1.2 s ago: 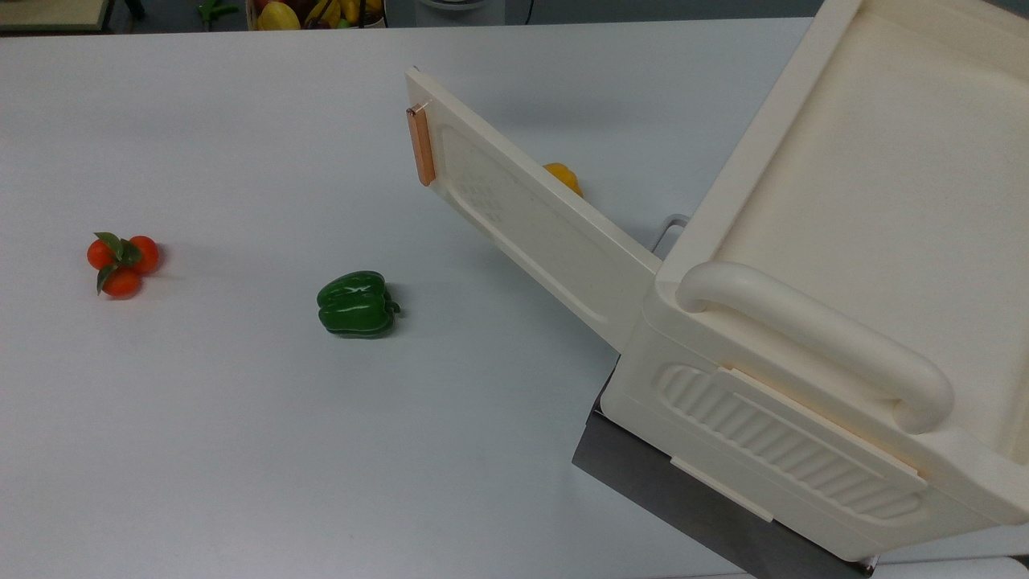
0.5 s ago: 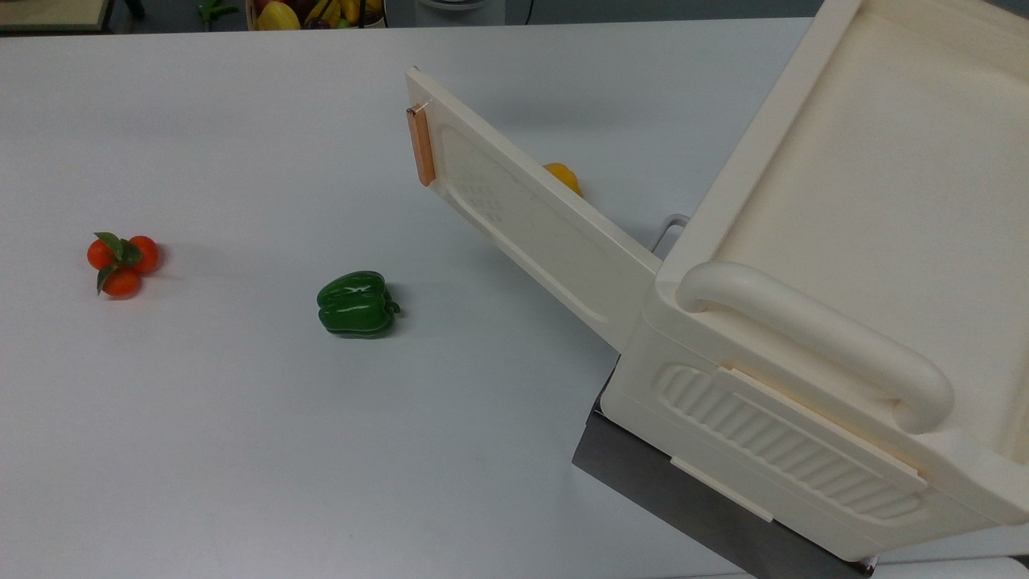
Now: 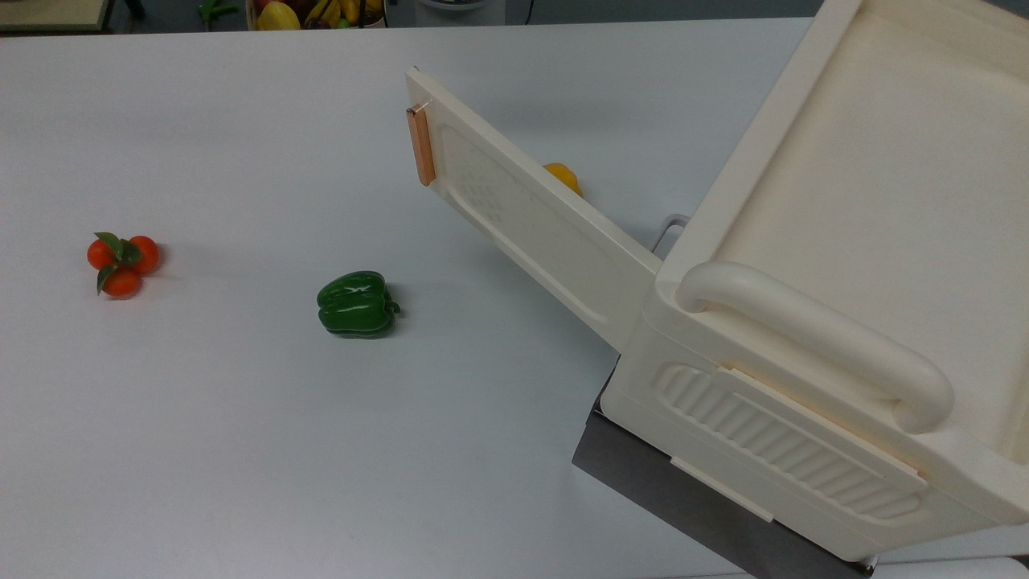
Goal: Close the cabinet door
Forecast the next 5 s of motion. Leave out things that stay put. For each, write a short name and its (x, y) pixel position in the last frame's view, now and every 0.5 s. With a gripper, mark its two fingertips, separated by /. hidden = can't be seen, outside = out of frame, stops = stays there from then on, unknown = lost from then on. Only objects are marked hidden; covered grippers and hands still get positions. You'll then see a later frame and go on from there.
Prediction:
cream cabinet door with copper handle: (529, 212) (529, 212) (529, 212) (529, 212) (529, 212) (529, 212) (533, 210) (551, 199) (586, 185) (623, 175) (663, 172)
gripper: (397, 2)/outside (413, 5)/(443, 3) (421, 14)/(421, 14) (374, 55)/(375, 55) (353, 101)/(354, 101) (362, 149)/(363, 149) (394, 169)/(395, 169) (449, 164)/(450, 164) (516, 151)/(517, 151) (595, 136)/(596, 136) (657, 119)/(658, 119)

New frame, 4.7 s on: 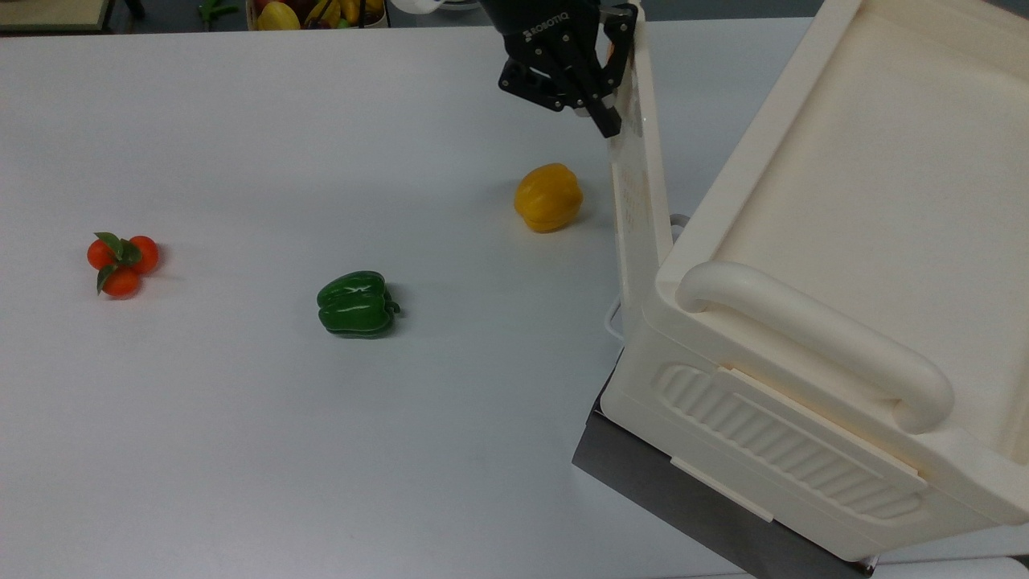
cream cabinet door with copper handle: (640, 172) (680, 173) (704, 178) (720, 182) (727, 183) stops
gripper: (618, 130)/(619, 130) (678, 112)/(679, 112) (728, 101)/(729, 100) (762, 118)/(763, 118) (764, 122)/(765, 121) (767, 123)/(768, 123) (676, 139)/(691, 133) (482, 80)/(565, 66) (399, 2)/outside outside outside

